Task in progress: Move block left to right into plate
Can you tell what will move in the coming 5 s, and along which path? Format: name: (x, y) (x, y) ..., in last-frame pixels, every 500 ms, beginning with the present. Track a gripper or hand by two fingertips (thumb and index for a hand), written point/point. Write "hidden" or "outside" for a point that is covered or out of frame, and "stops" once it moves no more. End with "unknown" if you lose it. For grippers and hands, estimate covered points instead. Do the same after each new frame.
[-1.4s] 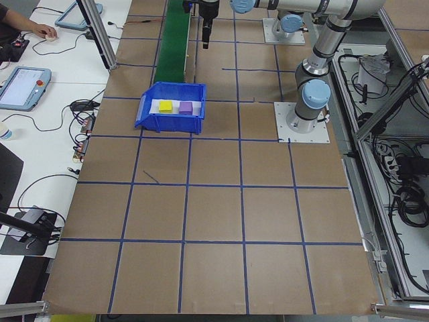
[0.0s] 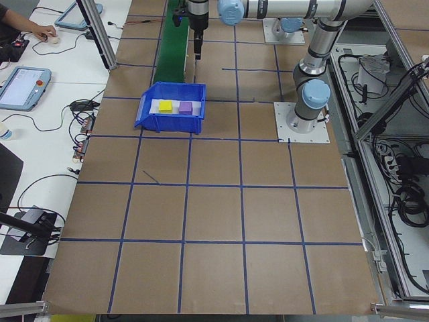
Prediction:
purple block: (186, 108) (186, 108) (186, 108) (185, 106) (181, 94) (177, 82) (176, 67) (175, 61) stops
black robot gripper: (198, 60)/(198, 56) (193, 79)/(193, 74) (188, 99)/(188, 92) (184, 111)/(184, 103) (180, 98)/(180, 91) (177, 85)/(177, 78) (175, 70)/(175, 64) (172, 65)/(173, 59) (169, 67)/(170, 62) (166, 70)/(167, 64) (165, 84)/(166, 77)
human hand: (45, 41)/(49, 41) (45, 40)/(50, 40) (44, 39)/(51, 39) (44, 39)/(52, 37) (44, 38)/(51, 37) (44, 38)/(51, 36) (44, 38)/(51, 37) (45, 38)/(52, 37) (45, 38)/(54, 36) stops

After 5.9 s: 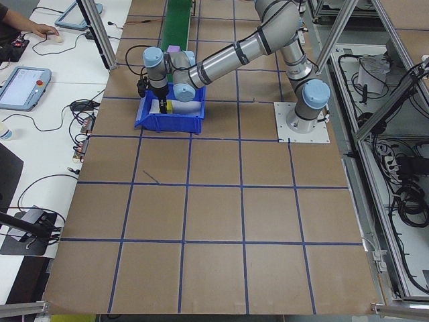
purple block: (174, 53) (174, 50) (175, 46) (176, 44) hidden hidden hidden hidden hidden (178, 22) (179, 19)
yellow block: (166, 107) (168, 96) (170, 85) (171, 76) (170, 67) (170, 65) (171, 66) (171, 62) (172, 58) (172, 54) (173, 50)
black robot gripper: (164, 113)/(164, 105) (166, 102)/(166, 94) (168, 90)/(168, 83) (169, 80)/(169, 73) (168, 71)/(168, 65) (168, 68)/(169, 62) (169, 66)/(170, 60) (183, 58)/(184, 52) (200, 48)/(200, 43) (215, 39)/(216, 35) (210, 50)/(210, 46)

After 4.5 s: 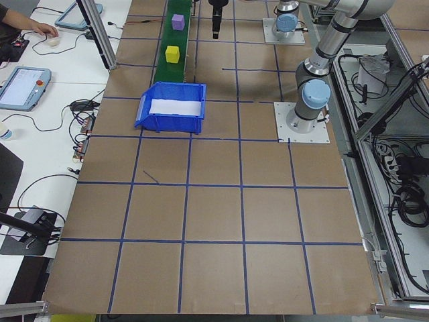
purple block: (178, 22) (179, 19) (179, 16) (179, 12) (180, 9) (180, 6) (180, 3) hidden hidden hidden hidden
yellow block: (172, 54) (173, 50) (173, 47) (174, 43) (174, 39) (175, 36) (176, 32) (176, 28) (176, 25) (176, 21) (177, 18)
black robot gripper: (215, 39)/(216, 35) (210, 49)/(211, 45) (206, 59)/(206, 55) (204, 61)/(204, 57) (202, 60)/(202, 56) (201, 60)/(201, 56) (201, 60)/(201, 56) (202, 61)/(202, 57) stops

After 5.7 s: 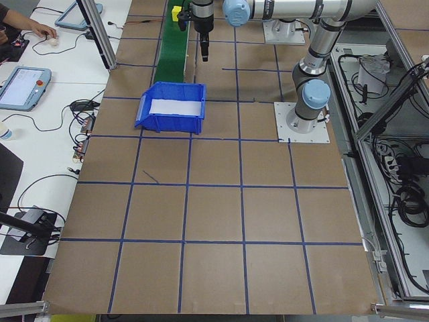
yellow block: (178, 13) (178, 11) (178, 8) (179, 5) (179, 3) (180, 1) hidden hidden hidden hidden hidden

